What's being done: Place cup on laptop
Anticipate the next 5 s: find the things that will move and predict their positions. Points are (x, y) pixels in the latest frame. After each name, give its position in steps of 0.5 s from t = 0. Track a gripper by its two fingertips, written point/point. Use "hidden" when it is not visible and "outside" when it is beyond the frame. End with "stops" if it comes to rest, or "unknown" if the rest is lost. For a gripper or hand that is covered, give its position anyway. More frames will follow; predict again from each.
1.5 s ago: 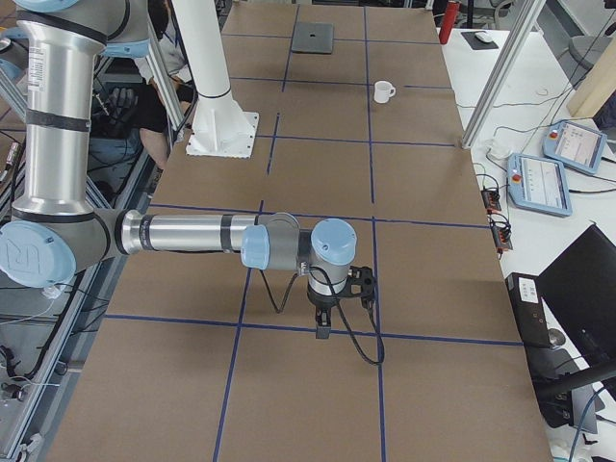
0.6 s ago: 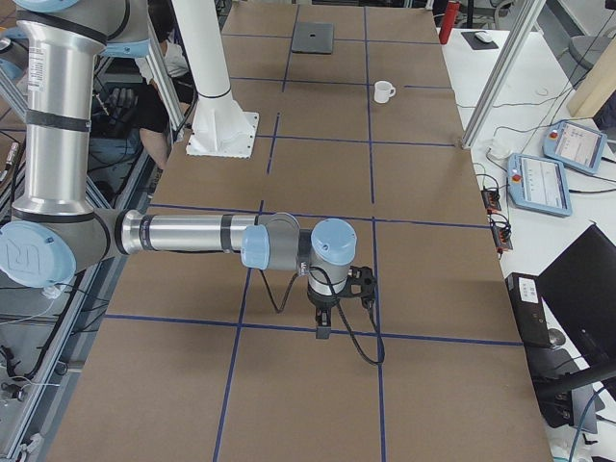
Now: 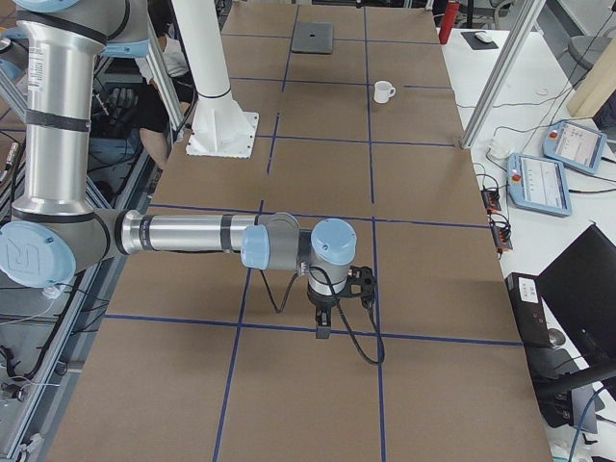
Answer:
white mug: (384, 91) (384, 91) (384, 91) (383, 91) (381, 91) (380, 91) (378, 89) (371, 81) (352, 61) (329, 40) (316, 33)
robot's left gripper: (359, 4)/(357, 11) (371, 37)/(372, 44) (379, 65)/(383, 73) (387, 81)/(391, 90) (386, 88)/(390, 98) (385, 91)/(388, 100) (386, 96)/(387, 98) (382, 86)/(383, 88) (363, 67)/(364, 69) (338, 46)/(338, 47) (322, 36)/(321, 38)

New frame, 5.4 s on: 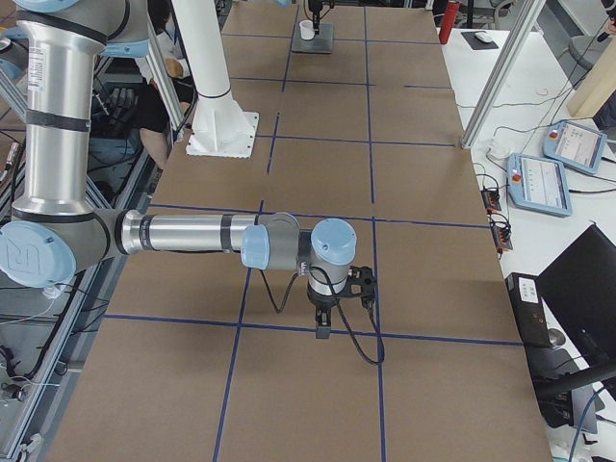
robot's left gripper: (317, 36)/(316, 37) (318, 33)/(317, 35) (318, 33)/(318, 35) (318, 33)/(318, 35) (319, 30)/(318, 35) (324, 15)/(323, 24) outside/(337, 5) outside outside stops

